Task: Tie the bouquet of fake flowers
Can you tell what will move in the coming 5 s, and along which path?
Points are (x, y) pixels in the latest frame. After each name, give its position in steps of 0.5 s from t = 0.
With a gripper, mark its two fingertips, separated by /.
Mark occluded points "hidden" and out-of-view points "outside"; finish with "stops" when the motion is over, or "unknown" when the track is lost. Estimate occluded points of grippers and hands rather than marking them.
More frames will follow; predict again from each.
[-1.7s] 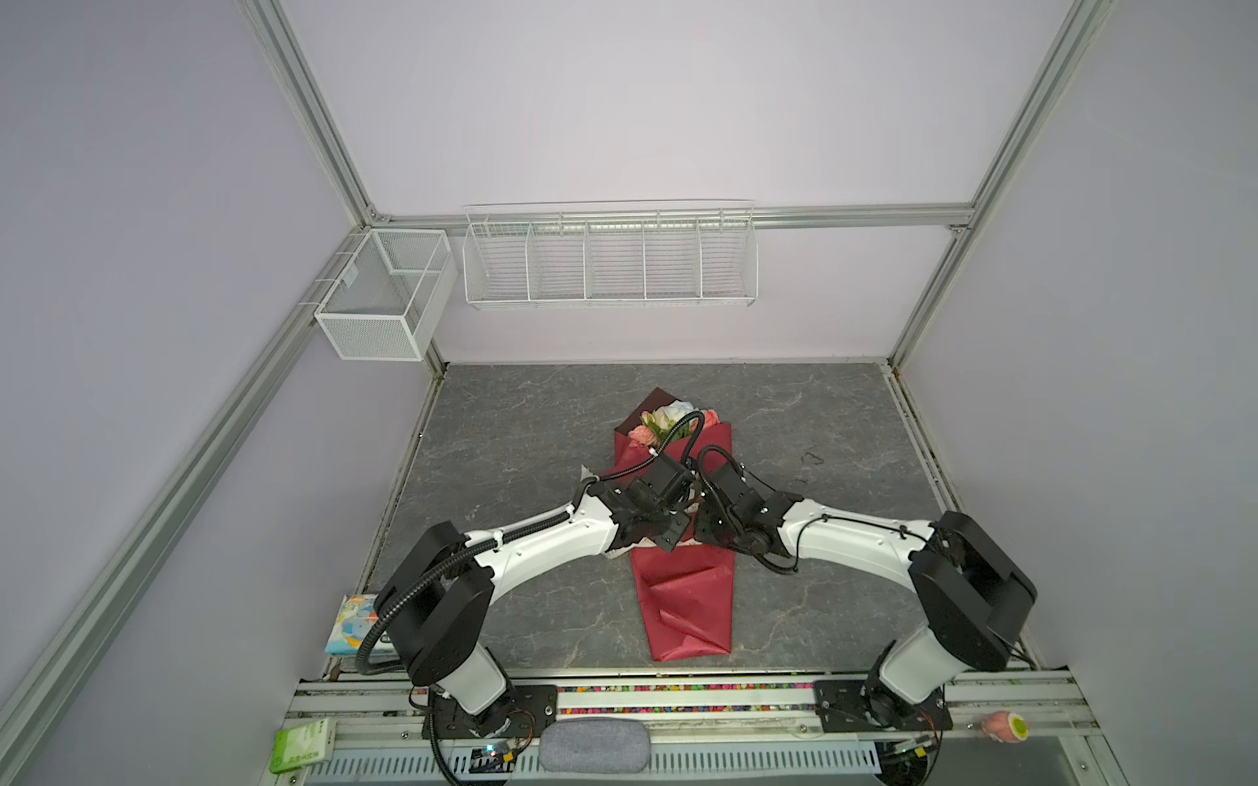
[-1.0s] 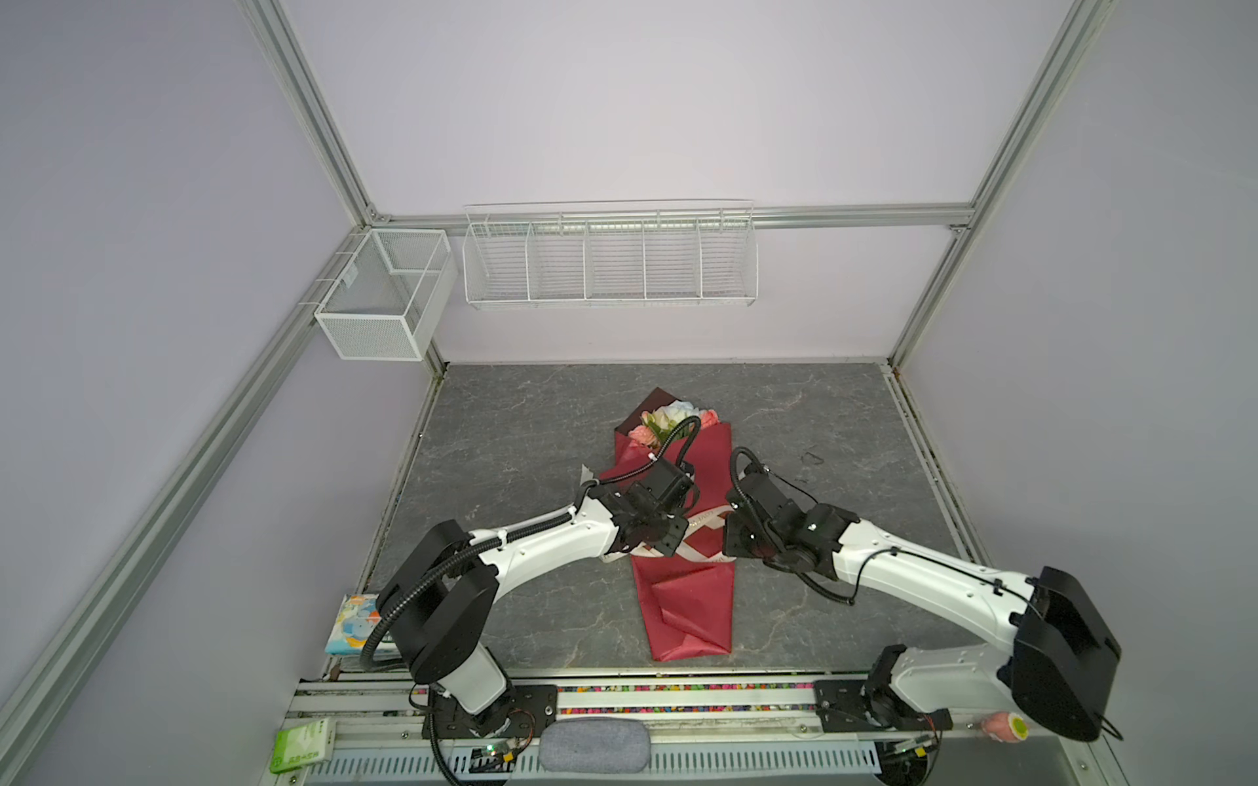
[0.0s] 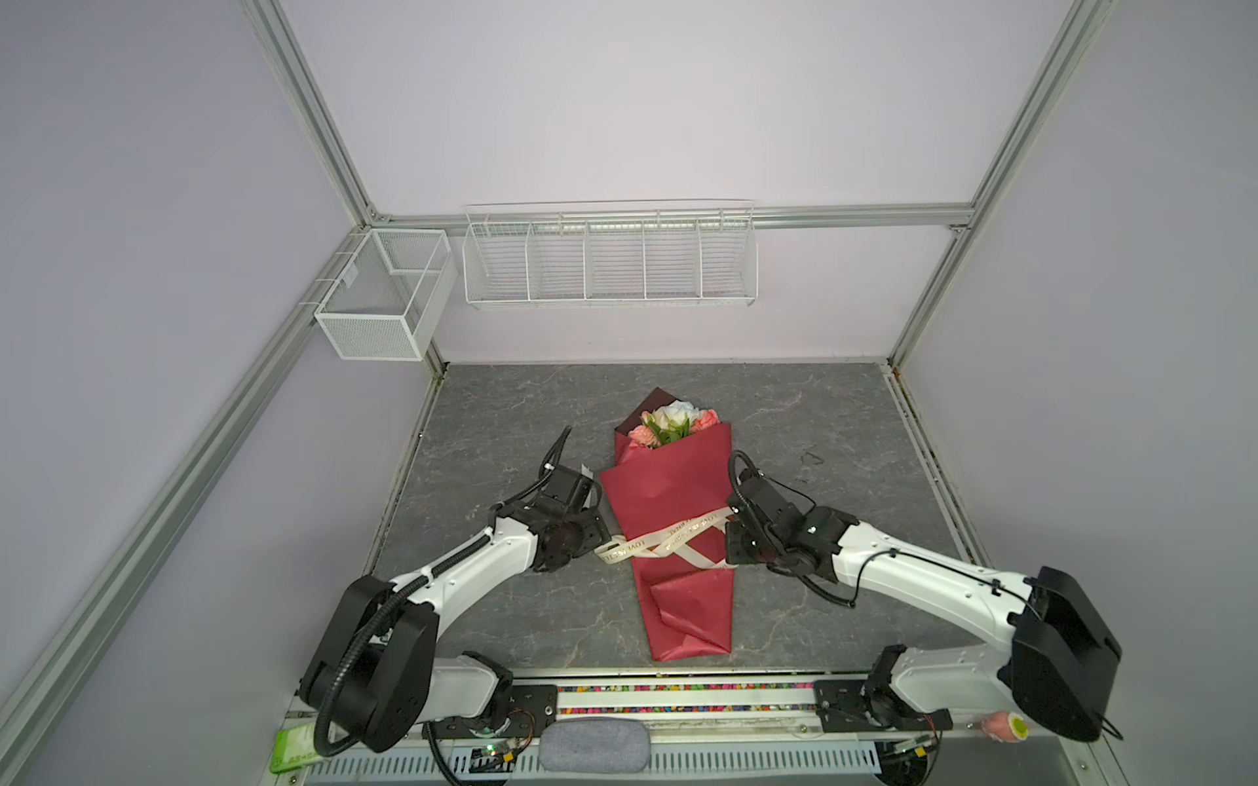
cream ribbon: (668, 538) (673, 537) (677, 535) (685, 528) (695, 524) (705, 527) (708, 523) (703, 513) (682, 516) (660, 519) (658, 519)
left gripper: (601, 540)/(596, 548) (598, 535)/(592, 543) (594, 530)/(588, 538) (572, 532)/(566, 540) (543, 537)/(537, 545) (508, 543)/(503, 551) (484, 536)/(479, 544) (488, 527)/(482, 536) (522, 519)/(511, 533) (556, 511)/(541, 531) (594, 515)/(578, 531)
right gripper: (729, 546)/(733, 564) (744, 545)/(748, 559) (760, 544)/(764, 553) (798, 522)/(802, 531) (838, 502)/(843, 512) (869, 504)/(875, 514) (884, 500)/(890, 507) (878, 490)/(884, 499) (843, 494)/(852, 508) (808, 497)/(820, 517) (785, 507)/(799, 527)

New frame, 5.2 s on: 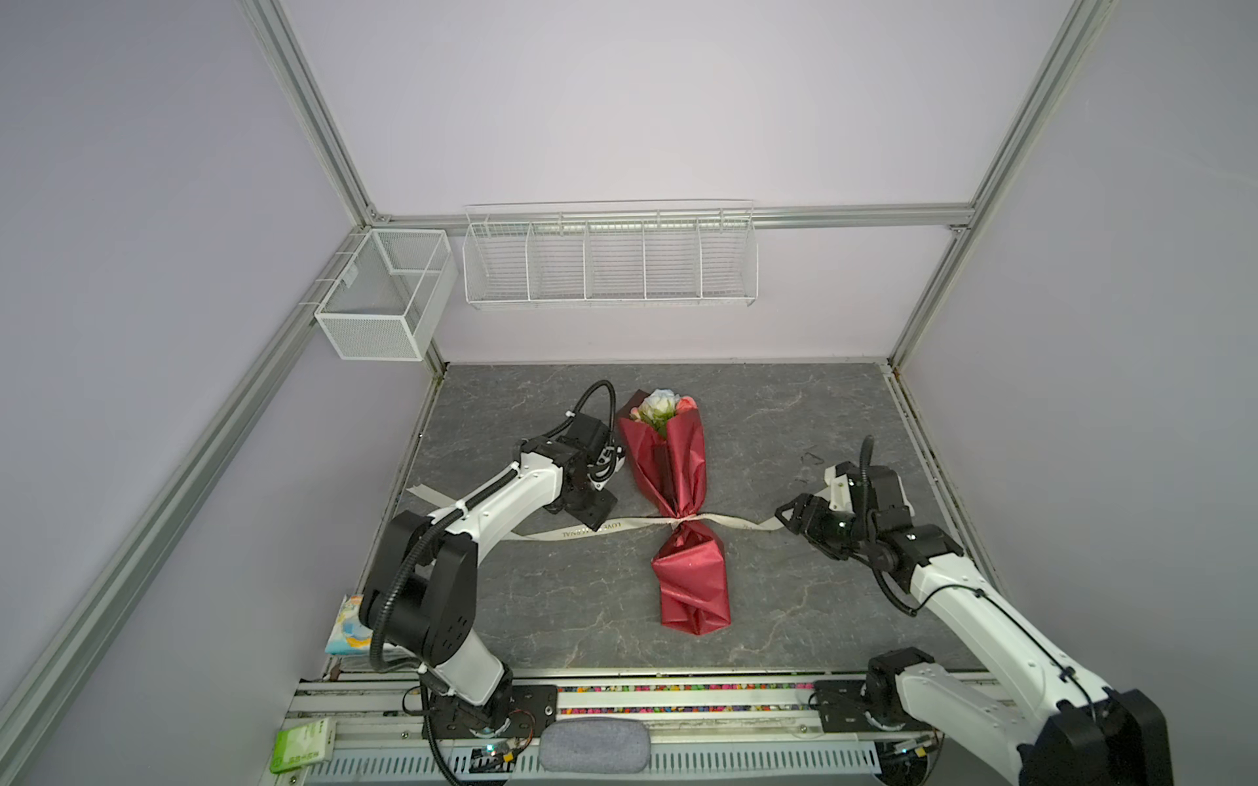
cream ribbon: (657, 519) (657, 519) (657, 519) (657, 519) (668, 517) (679, 518) (693, 519) (713, 517) stops
left gripper: (609, 517)/(594, 531) (609, 523)/(592, 534) (609, 527)/(592, 538) (602, 528)/(592, 534) (631, 505)/(625, 511) (662, 503)/(656, 510) (675, 500)/(669, 509) (678, 495)/(672, 505) (677, 496)/(671, 506) (674, 502)/(668, 510) (674, 508)/(668, 516)
right gripper: (776, 511)/(790, 531) (780, 510)/(794, 529) (782, 510)/(796, 530) (784, 512)/(798, 532) (781, 503)/(795, 525) (776, 500)/(791, 521) (810, 501)/(822, 518) (833, 482)/(850, 498) (824, 477)/(850, 495) (820, 475)/(840, 488) (801, 445)/(811, 454)

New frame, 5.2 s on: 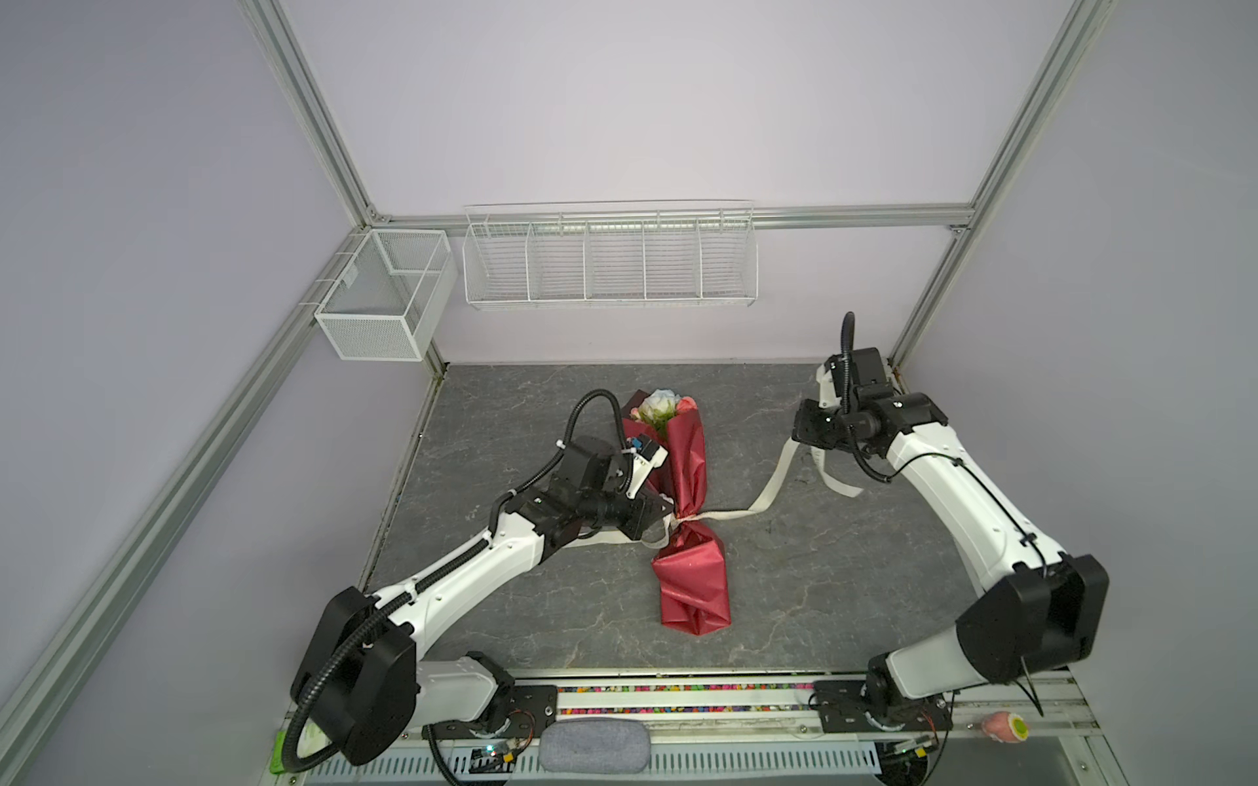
cream ribbon: (719, 507) (682, 495) (664, 503) (662, 507) (659, 507) (657, 507) (653, 509) (645, 512) (643, 513) (642, 513) (649, 523)
left gripper: (674, 511)/(668, 519) (680, 527)/(674, 536) (680, 534)/(674, 544) (680, 534)/(674, 544) (680, 534)/(674, 544) (680, 535)/(674, 546) (657, 521)/(649, 539) (629, 491)/(618, 511) (643, 477)/(628, 496) (643, 466)/(633, 479) (642, 494)/(637, 503)
right gripper: (794, 432)/(800, 440) (666, 409)/(672, 419) (605, 446)/(617, 456) (708, 472)/(727, 489) (681, 516)/(697, 533) (669, 522)/(682, 538) (675, 525)/(684, 535) stops

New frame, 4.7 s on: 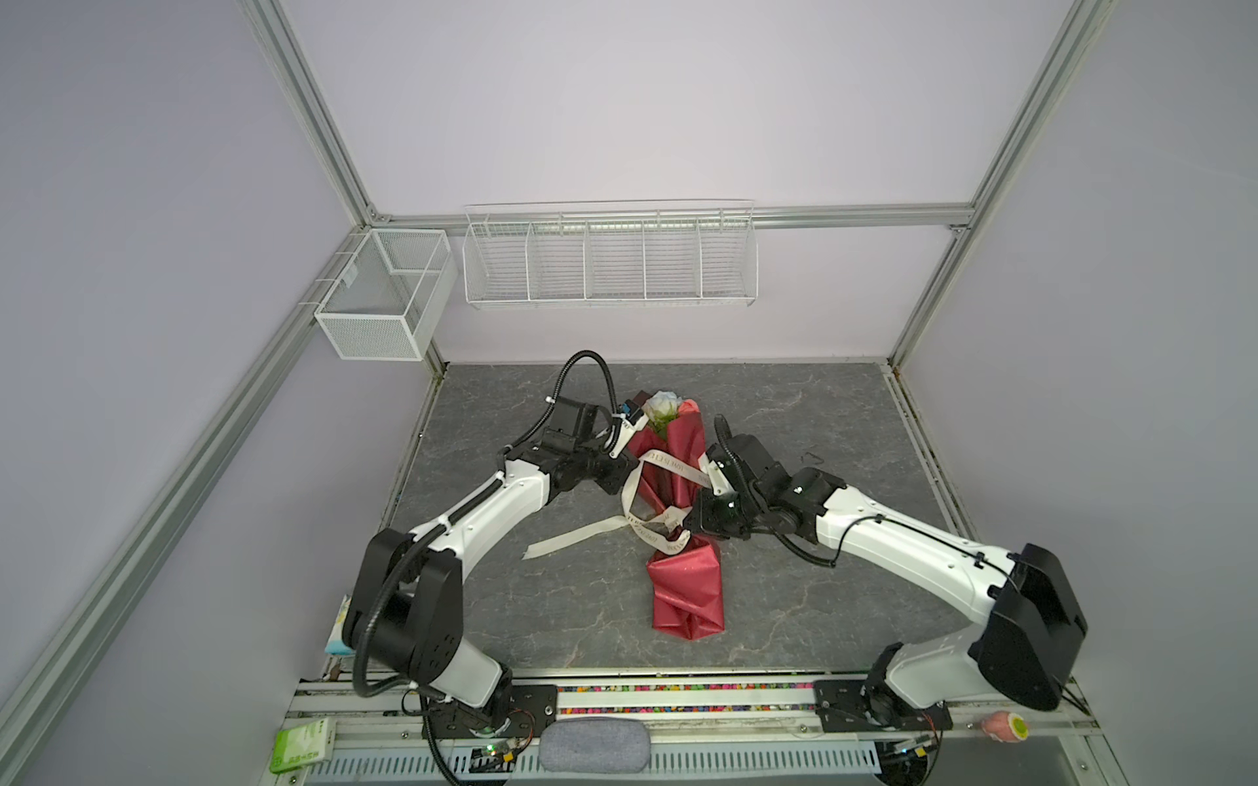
cream ribbon: (641, 513) (654, 529) (680, 542) (718, 552) (726, 563) (726, 568) (724, 565) stops
left gripper: (641, 462)/(635, 470) (643, 515)/(638, 525) (676, 539)/(670, 548) (735, 537)/(729, 545) (731, 545)/(715, 562) (710, 546)/(687, 570) (685, 530)/(667, 557) (674, 523)/(658, 554) (668, 525)/(657, 554) (665, 526)/(650, 560) (660, 526)/(645, 563)
right gripper: (682, 521)/(688, 529) (682, 517)/(688, 525) (683, 513)/(689, 521) (684, 510)/(690, 517) (684, 509)/(690, 517) (684, 508)/(690, 517) (682, 507)/(690, 517) (694, 509)/(708, 525) (735, 568)/(755, 586) (755, 556)/(777, 590) (757, 548)/(780, 594)

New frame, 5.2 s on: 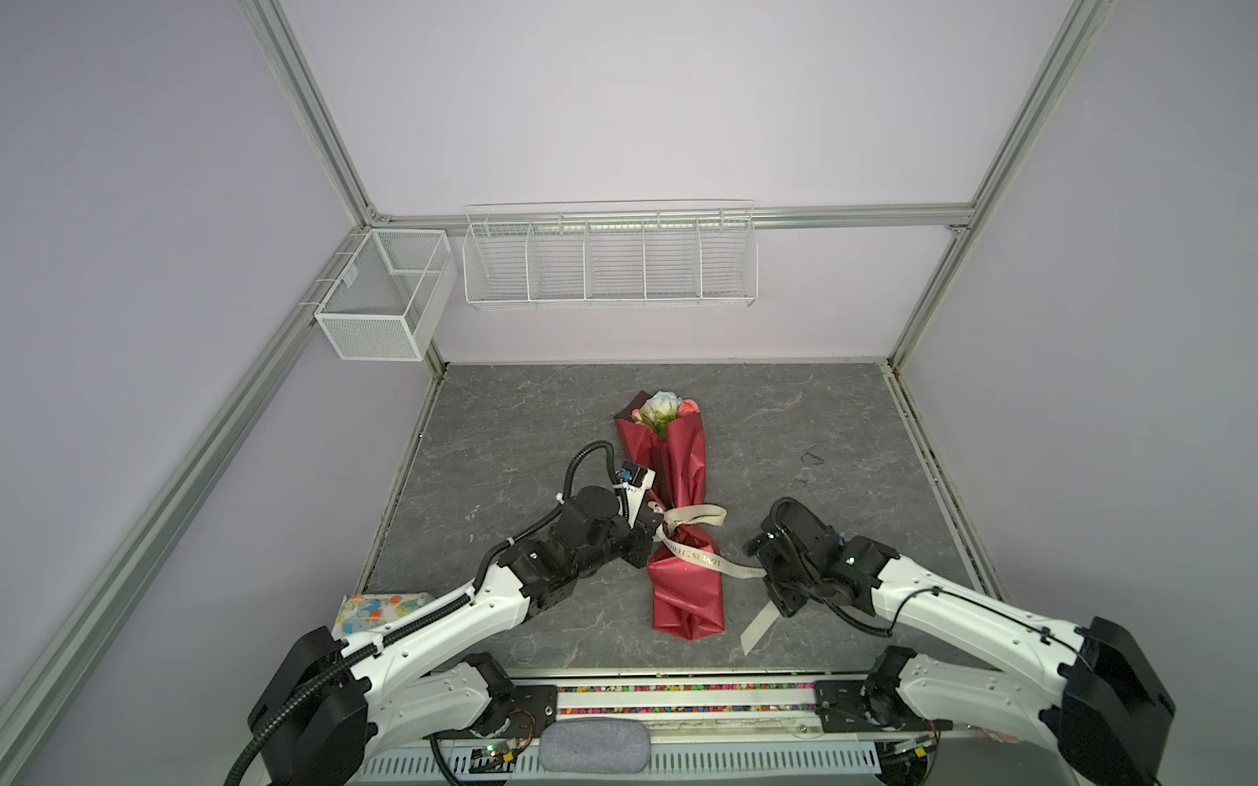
cream ribbon: (715, 560) (715, 560) (715, 552) (703, 544) (691, 536) (682, 534) (675, 533) (670, 533) (670, 533) (675, 532) (683, 531)
left gripper: (658, 525)/(643, 562) (658, 525)/(645, 562) (655, 527)/(643, 560) (640, 539)/(633, 572) (626, 551)/(622, 584) (619, 555)/(611, 589) (640, 534)/(623, 565) (695, 508)/(669, 529) (699, 512)/(670, 529) (695, 520)/(666, 537) (685, 533)/(659, 552)
right gripper: (747, 548)/(771, 595) (745, 556)/(763, 593) (763, 560)/(771, 572) (767, 552)/(774, 562) (770, 544)/(776, 552) (766, 541)/(772, 549) (764, 536)/(770, 544) (763, 534)/(769, 542) (763, 534)/(769, 542) (761, 526)/(767, 534) (759, 511)/(765, 519)

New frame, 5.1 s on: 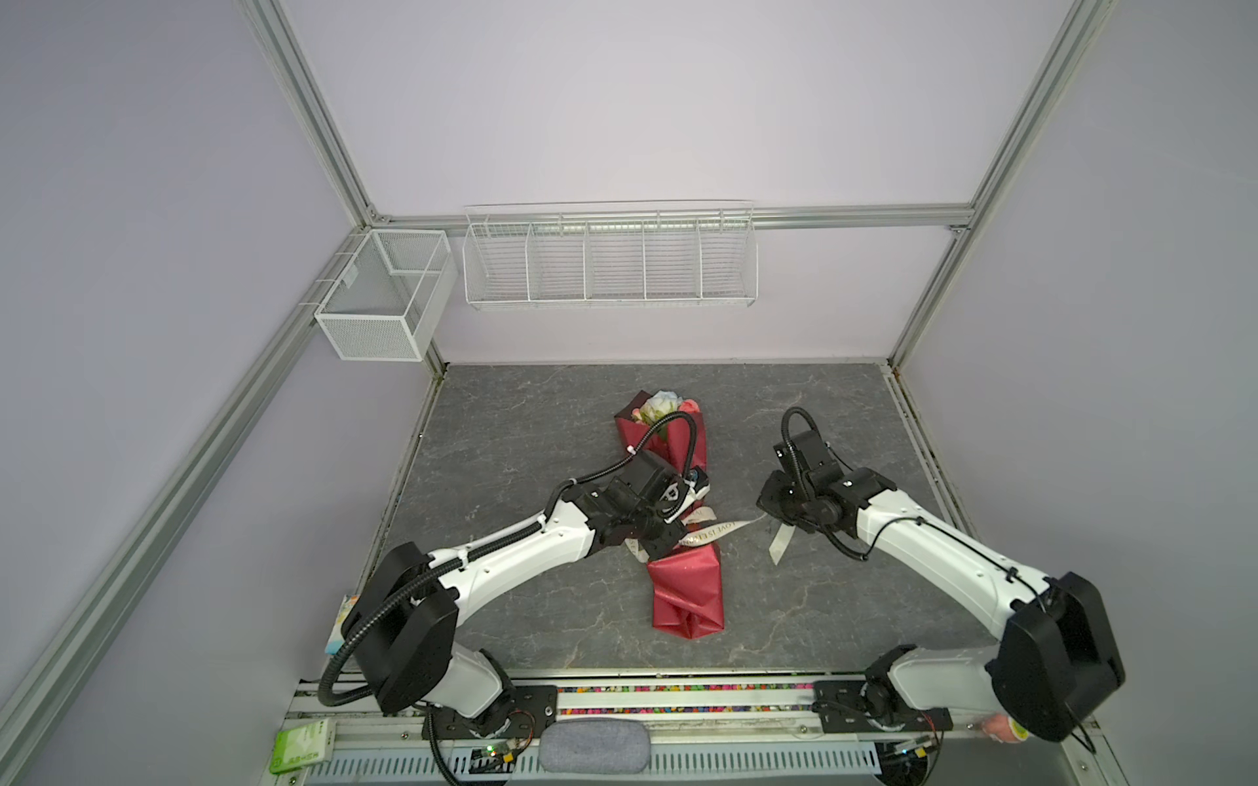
cream ribbon: (684, 531) (684, 527) (675, 529) (667, 532) (664, 533) (649, 536) stops
left gripper: (684, 534)/(658, 554) (688, 544)/(657, 567) (684, 548)/(657, 574) (684, 548)/(657, 574) (680, 544)/(653, 572) (696, 499)/(672, 523) (696, 529)/(674, 540) (697, 525)/(676, 539) (692, 527)/(680, 536) (682, 527)/(670, 535) (680, 531)/(668, 538)
right gripper: (759, 509)/(765, 517) (737, 492)/(743, 500) (707, 519)/(715, 527) (706, 522)/(714, 532) (704, 523)/(712, 533) (704, 525)/(712, 533) (706, 525)/(714, 533) (709, 525)/(717, 533) (708, 525)/(715, 533) (707, 523)/(718, 535) (717, 511)/(733, 538)

